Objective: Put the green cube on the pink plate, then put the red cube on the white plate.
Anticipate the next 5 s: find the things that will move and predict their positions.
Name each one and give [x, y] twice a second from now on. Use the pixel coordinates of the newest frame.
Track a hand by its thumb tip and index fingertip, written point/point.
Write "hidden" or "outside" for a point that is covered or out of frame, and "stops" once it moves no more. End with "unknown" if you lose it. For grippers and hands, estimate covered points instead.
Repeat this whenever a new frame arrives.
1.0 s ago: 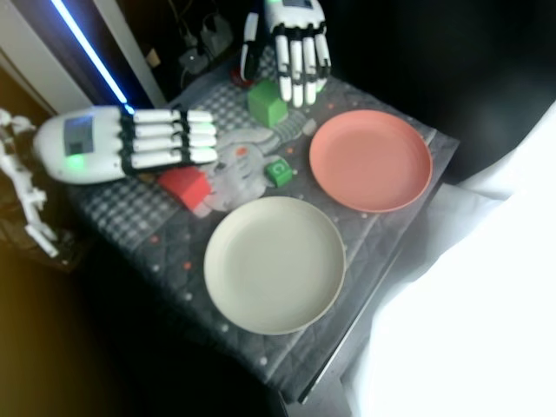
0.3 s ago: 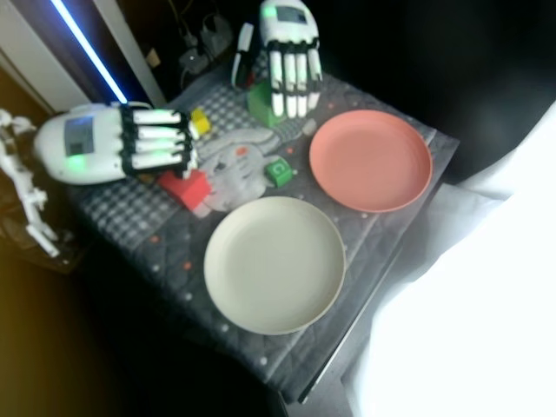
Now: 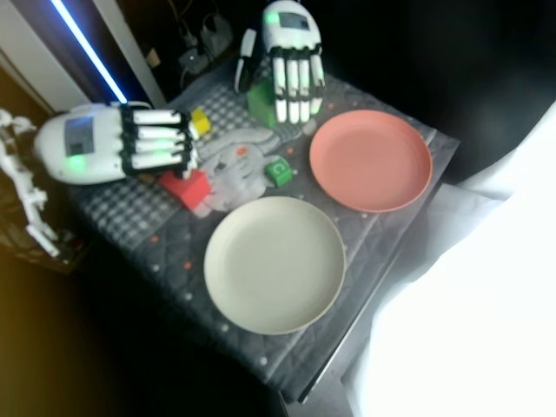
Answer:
large green cube: [268, 103] [269, 103] [294, 109] [333, 117] [365, 126] [365, 134] [365, 141] [366, 148] stops
large red cube: [185, 185] [185, 185] [185, 185] [185, 185] [185, 185] [185, 185] [185, 185] [185, 185] [185, 185] [184, 183] [191, 173]
left hand: [170, 130]/[196, 136] [170, 130]/[196, 136] [171, 131]/[197, 137] [173, 132]/[199, 138] [175, 134]/[200, 139] [175, 141]/[203, 146] [175, 148]/[206, 153] [176, 155]/[208, 160] [178, 167]/[213, 167] [175, 171]/[210, 166] [179, 162]/[213, 154]
right hand: [238, 91]/[281, 121] [247, 93]/[278, 120] [273, 101]/[303, 125] [310, 114]/[348, 134] [337, 122]/[384, 139] [326, 113]/[390, 124] [316, 103]/[395, 108] [307, 94]/[399, 94] [304, 88]/[394, 84] [307, 87]/[392, 83] [309, 88]/[391, 85]

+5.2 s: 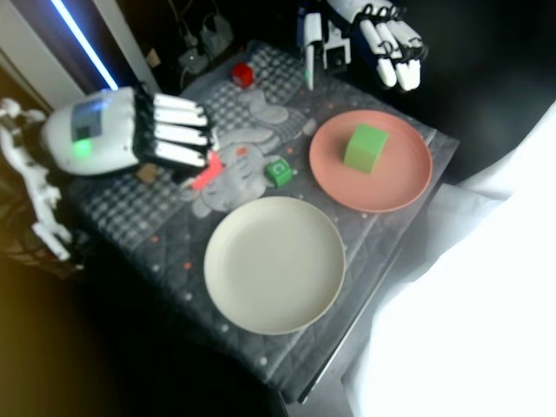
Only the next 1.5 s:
large red cube: [196, 167] [222, 196] [248, 225] [263, 242]
left hand: [182, 155]/[215, 146] [209, 183]/[245, 174] [236, 211]/[275, 202] [252, 228]/[293, 219]
right hand: [310, 89]/[391, 85] [307, 85]/[387, 79] [305, 81]/[384, 72] [303, 78]/[381, 69]

